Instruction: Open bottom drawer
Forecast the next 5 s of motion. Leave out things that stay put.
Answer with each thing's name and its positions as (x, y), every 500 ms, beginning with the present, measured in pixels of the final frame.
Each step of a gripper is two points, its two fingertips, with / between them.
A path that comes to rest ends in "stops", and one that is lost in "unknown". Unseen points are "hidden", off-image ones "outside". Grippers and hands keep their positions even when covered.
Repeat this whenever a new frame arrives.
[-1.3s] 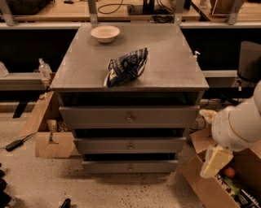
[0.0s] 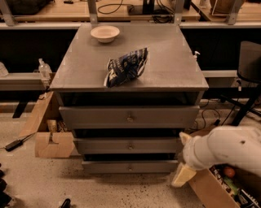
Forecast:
white gripper with yellow fingers: (180, 133)/(174, 185) (172, 149)/(166, 196) (171, 152)/(163, 195) (170, 152)/(161, 194) (163, 159)/(155, 199) (157, 159)/(151, 197) (156, 156)/(153, 194) (156, 156)/(155, 193) (154, 157)/(155, 195) (152, 160)/(152, 196) (149, 161)/(150, 196)

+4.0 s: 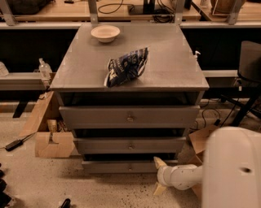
gray bottom drawer: (130, 164) (130, 164) (130, 164) (130, 164) (130, 164) (130, 164) (130, 164) (130, 164) (130, 165) (130, 167) (130, 169)
white gripper with yellow fingers: (154, 157)/(155, 195) (152, 160)/(152, 196) (149, 161)/(150, 196) (147, 161)/(149, 195) (146, 160)/(148, 192) (146, 159)/(148, 187) (147, 157)/(149, 183) (147, 157)/(149, 180) (148, 161)/(151, 183) (150, 165)/(152, 187) (151, 169)/(153, 192)

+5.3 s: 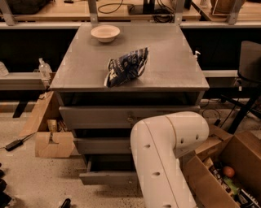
white gripper with yellow fingers: (151, 170)/(154, 193) (152, 173)/(155, 196) (153, 175)/(155, 197) (153, 175)/(155, 197) (153, 175)/(155, 197) (153, 175)/(155, 197) (153, 175)/(155, 197) (153, 175)/(156, 197) (153, 176)/(156, 198) stops

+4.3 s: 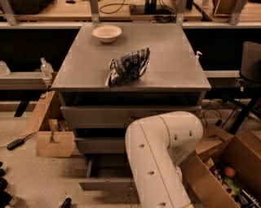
white gripper with yellow fingers: (153, 176)/(156, 198) (153, 177)/(156, 198) (153, 178)/(156, 199) (153, 178)/(156, 199) (153, 178)/(156, 199) (153, 178)/(156, 199) (153, 178)/(156, 199) (153, 178)/(156, 199) (153, 173)/(156, 195) (152, 167)/(156, 190) (152, 161)/(155, 184)

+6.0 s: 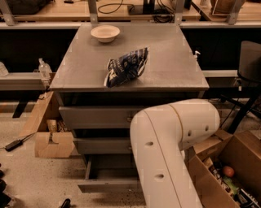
white gripper with yellow fingers: (155, 161)/(159, 185) (157, 165)/(161, 189) (156, 169)/(159, 192) (158, 173)/(161, 195) (159, 177)/(164, 197) (159, 179)/(164, 199) stops

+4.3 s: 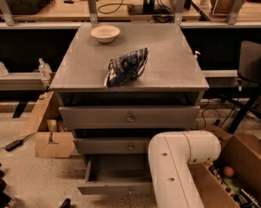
white gripper with yellow fingers: (159, 181)/(164, 201) (159, 181)/(164, 201) (159, 183)/(164, 202) (159, 185)/(164, 204) (159, 186)/(164, 204) (159, 186)/(164, 204) (159, 186)/(164, 204) (157, 185)/(163, 204) (154, 186)/(163, 205) (151, 188)/(163, 206) (151, 188)/(163, 206)

